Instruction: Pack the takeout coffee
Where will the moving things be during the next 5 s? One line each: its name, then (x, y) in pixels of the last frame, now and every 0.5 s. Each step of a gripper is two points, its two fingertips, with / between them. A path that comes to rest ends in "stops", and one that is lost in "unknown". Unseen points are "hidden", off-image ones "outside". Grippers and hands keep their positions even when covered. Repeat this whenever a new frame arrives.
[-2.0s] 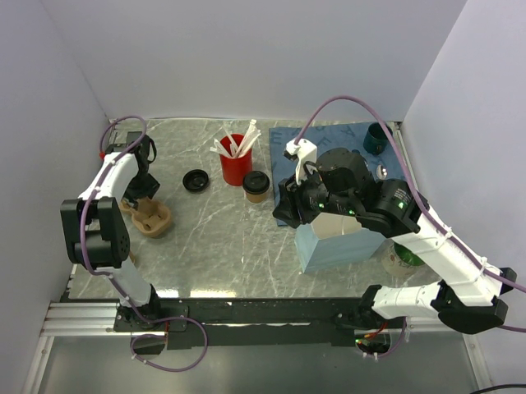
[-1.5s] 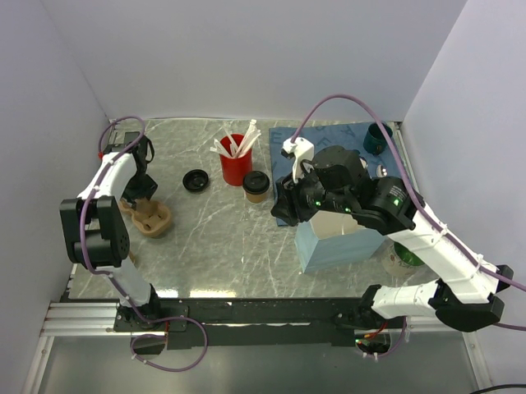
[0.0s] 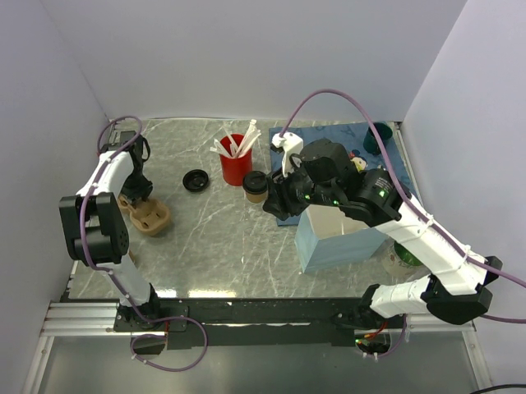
brown pulp cup carrier: (141, 206) (139, 205) (140, 205) (142, 201) (143, 193) (146, 208) (146, 196) (151, 184) (171, 178) (179, 175) (174, 169)
brown pulp cup carrier: (141, 209) (140, 208) (140, 208) (142, 204) (143, 196) (147, 213) stops
light blue paper bag: (341, 230) (341, 230) (341, 230) (341, 230) (341, 230) (341, 230) (341, 230) (341, 230) (341, 230) (334, 231) (315, 234)
robot's left gripper: (135, 206)/(142, 201) (135, 209)/(142, 203) (132, 207)/(139, 202) (132, 204)/(140, 200) (138, 204)/(145, 200) (141, 209)/(148, 205) (140, 195)/(148, 191) (145, 186)/(153, 181) (166, 182)/(174, 176) (174, 179)/(182, 173) (167, 172)/(175, 166)
robot's right gripper: (264, 206)/(275, 198) (263, 206)/(273, 197) (262, 205)/(272, 196) (262, 205)/(272, 196) (262, 204)/(273, 195) (263, 203)/(274, 195) (263, 203)/(274, 194) (276, 191)/(288, 184) (306, 207)/(320, 201) (309, 223)/(313, 222) (289, 225)/(289, 225)

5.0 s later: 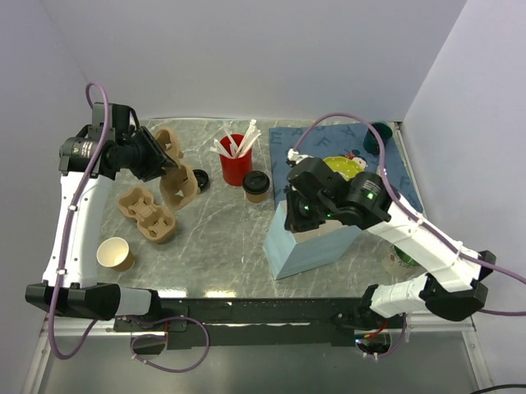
brown pulp cup carrier: (173, 168) (172, 169) (187, 166) (222, 170) (245, 176) (247, 184) (254, 196) (258, 204) (258, 209) (260, 215) (262, 212)
light blue paper bag: (313, 235) (280, 237) (266, 239) stops
robot's left gripper: (167, 171)/(175, 165) (166, 173)/(173, 166) (181, 168)/(188, 162) (226, 157)/(234, 157) (239, 170)/(246, 176) (242, 179)/(247, 187) (248, 194)/(253, 201) (254, 201)/(258, 209) (254, 207)/(258, 215) (258, 211)/(261, 220) (259, 205)/(262, 216)
robot's right gripper: (286, 226)/(286, 226) (240, 223)/(243, 222) (237, 213)/(247, 211) (308, 212)/(316, 205) (294, 238)/(302, 221) (266, 247)/(271, 222) (262, 246)/(263, 230) (267, 249)/(267, 247) (269, 250)/(269, 250) (272, 256)/(272, 256) (273, 257)/(273, 257)

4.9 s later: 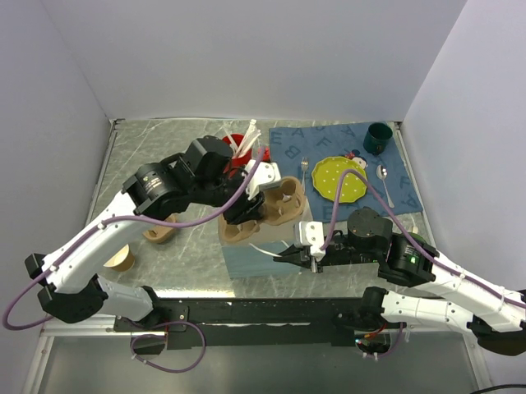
brown pulp cup carrier: (262, 211) (264, 217) (265, 223) (266, 225) (269, 227) (270, 229) (271, 233) stops
robot's left gripper: (259, 205)/(262, 216) (261, 212)/(263, 222) (266, 218)/(267, 228) (266, 220)/(268, 230) (269, 222)/(272, 231) (269, 225)/(271, 235) (267, 216)/(271, 233) (260, 182)/(273, 206) (241, 165)/(261, 186) (235, 170)/(254, 188) (216, 197)/(238, 201)
robot's right gripper: (273, 257)/(273, 257) (273, 257)/(273, 257) (276, 258)/(276, 258) (277, 260)/(277, 260) (278, 261)/(278, 261) (278, 262)/(278, 262) (278, 263)/(278, 259) (279, 264)/(279, 250) (277, 234)/(283, 216) (301, 208)/(315, 202) (306, 213)/(316, 210)

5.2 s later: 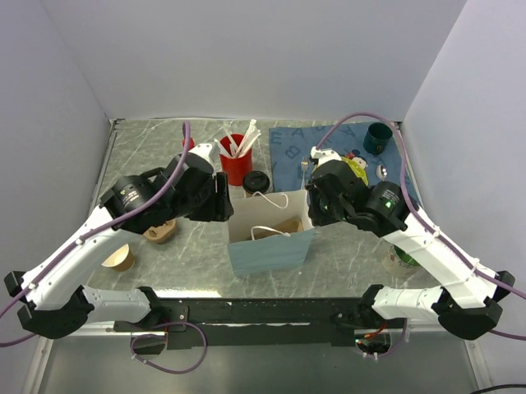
brown pulp cup carrier: (269, 236) (267, 235) (270, 221) (270, 227) (270, 228) (270, 228) (255, 231) (236, 234) (229, 235) stops
light blue paper bag: (270, 232) (267, 229) (270, 214) (272, 221) (272, 222) (272, 222) (255, 225) (233, 228) (225, 229) stops
robot's left gripper: (212, 210)/(232, 211) (227, 215)/(227, 215) (230, 200)/(230, 200) (212, 222)/(234, 221) (211, 214)/(234, 213) (216, 200)/(232, 199) (220, 204)/(220, 204) (187, 206)/(187, 206) (173, 207)/(195, 204) (161, 207)/(194, 199) (161, 204)/(195, 196)
robot's right gripper: (311, 213)/(311, 213) (305, 210)/(305, 210) (312, 197)/(312, 197) (309, 215)/(321, 213) (309, 204)/(323, 201) (307, 203)/(320, 200) (304, 209)/(311, 206) (305, 179)/(318, 177) (276, 168)/(291, 164) (258, 174)/(278, 169) (264, 175)/(272, 173)

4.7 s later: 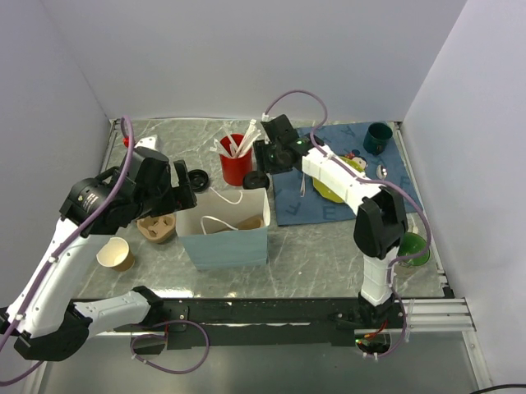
brown coffee cup with black lid: (256, 186) (256, 186) (257, 186) (254, 185) (256, 183) (271, 178) (300, 208) (316, 238) (323, 249) stops
robot's left gripper: (160, 206)/(194, 198) (163, 204)/(196, 197) (162, 204)/(196, 196) (162, 204)/(196, 196) (161, 203)/(195, 195) (160, 200)/(193, 193) (157, 200)/(191, 191) (160, 216)/(191, 206) (166, 215)/(197, 205) (157, 212)/(188, 200) (157, 208)/(189, 199)
robot's right gripper: (259, 174)/(274, 172) (264, 176)/(271, 175) (266, 177)/(266, 177) (264, 177)/(264, 177) (266, 174)/(266, 174) (282, 166)/(282, 166) (318, 199)/(318, 199) (335, 235)/(335, 235) (335, 238)/(338, 238) (323, 240)/(346, 238) (313, 243)/(339, 240)

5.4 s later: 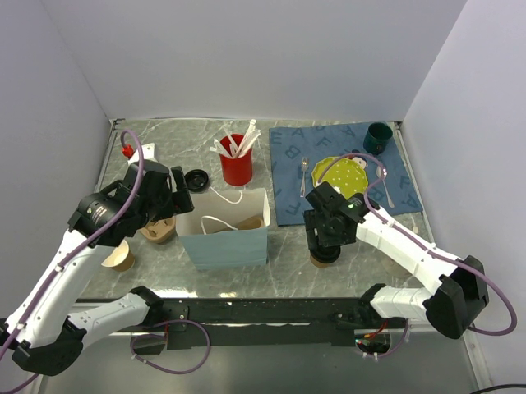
light blue paper bag: (225, 229) (225, 229) (225, 229) (232, 228) stops
brown coffee cup with black lid: (324, 250) (324, 247) (320, 222) (308, 203) (285, 205) (267, 215) (256, 222) (246, 227) (244, 223) (244, 219) (243, 217)
robot's left gripper: (156, 207)/(189, 199) (162, 208)/(188, 202) (171, 208)/(181, 205) (190, 206)/(190, 206) (195, 207)/(198, 206) (192, 207)/(198, 206) (192, 206)/(197, 205) (192, 207)/(198, 206) (191, 205)/(197, 204) (191, 201)/(198, 200) (189, 196)/(195, 194)
robot's right gripper: (314, 247)/(339, 244) (316, 248)/(338, 245) (314, 224)/(337, 219) (313, 196)/(332, 181) (287, 223)/(298, 198) (273, 222)/(285, 197) (265, 240)/(274, 212) (254, 240)/(262, 212) (241, 233)/(248, 205) (244, 223)/(252, 196) (245, 232)/(252, 206)

